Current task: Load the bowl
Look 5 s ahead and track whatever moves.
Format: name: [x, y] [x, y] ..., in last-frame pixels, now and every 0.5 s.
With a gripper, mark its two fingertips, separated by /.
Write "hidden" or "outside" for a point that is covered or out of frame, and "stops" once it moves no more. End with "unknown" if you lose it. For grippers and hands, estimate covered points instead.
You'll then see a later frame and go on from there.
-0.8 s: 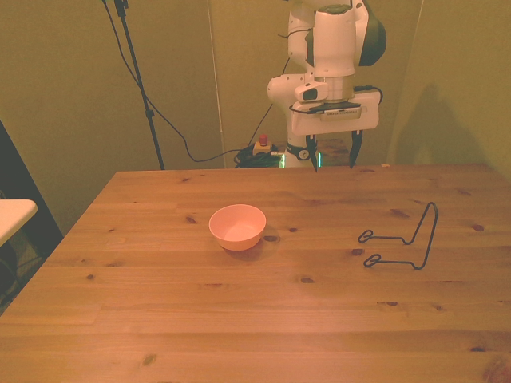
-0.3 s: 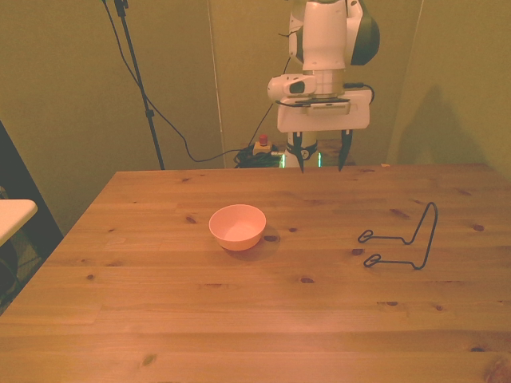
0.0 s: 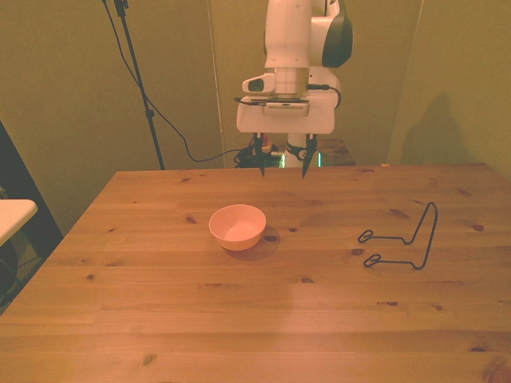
pink plastic bowl: [238, 227] [238, 227] [238, 227] [238, 227] [239, 227] [248, 225] [289, 220] [351, 214] [392, 216] [400, 221] [404, 224]
robot gripper: [263, 177]/[303, 177] [252, 217]/[291, 219] [250, 235]/[288, 240] [253, 235]/[279, 239] [258, 234]/[271, 237] [269, 226]/[276, 230] [310, 215]/[316, 218] [370, 201]/[379, 203] [409, 198]/[419, 199] [414, 202]/[424, 202] [416, 204]/[426, 204]

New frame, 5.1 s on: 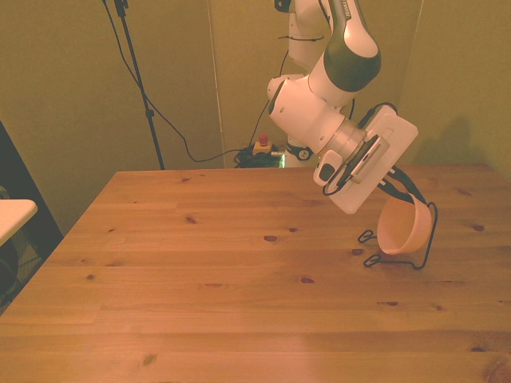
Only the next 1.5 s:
robot gripper: [417, 205]/[426, 204] [415, 210]/[426, 209] [413, 213]/[425, 210] [410, 213]/[424, 197]

